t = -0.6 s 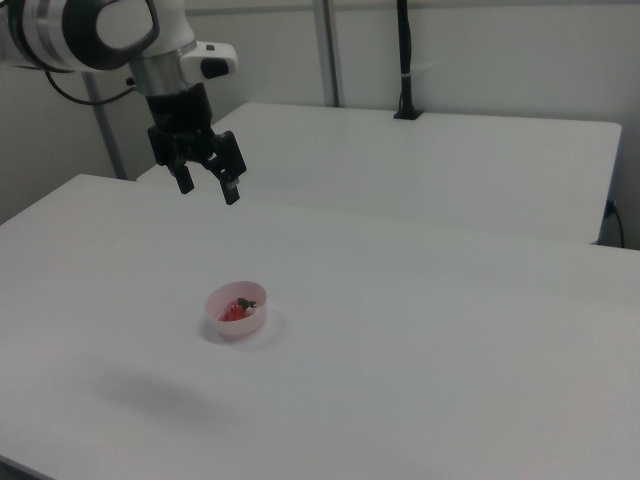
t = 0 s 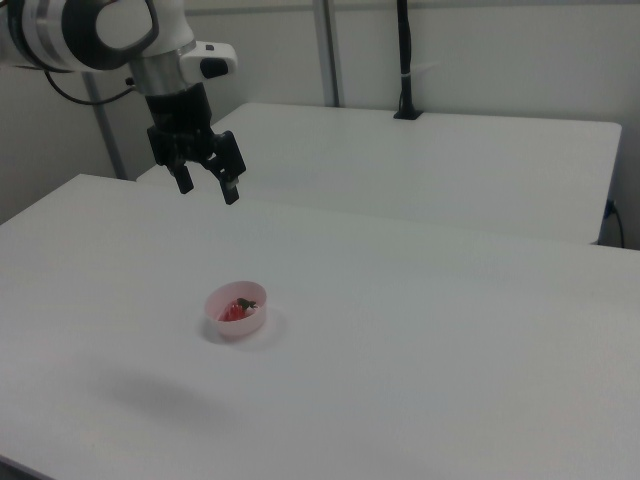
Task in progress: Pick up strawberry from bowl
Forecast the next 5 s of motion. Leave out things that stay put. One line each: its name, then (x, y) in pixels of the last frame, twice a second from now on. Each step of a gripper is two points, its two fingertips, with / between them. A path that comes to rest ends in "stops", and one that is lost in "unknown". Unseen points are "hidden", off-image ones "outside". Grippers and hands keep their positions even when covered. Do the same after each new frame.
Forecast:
red strawberry: (237, 312) (237, 312) (237, 312) (237, 312) (237, 312) (237, 312) (237, 311) (235, 308) (234, 306) (262, 293) (296, 319)
gripper: (232, 200)/(191, 191) (231, 200)/(190, 191) (235, 199)/(187, 195) (252, 225)/(204, 221) (249, 270)/(219, 257) (247, 303)/(226, 290) (240, 311)/(222, 299) (241, 314)/(225, 304) (242, 308)/(231, 301) (268, 278)/(253, 273) (315, 322)/(297, 318)

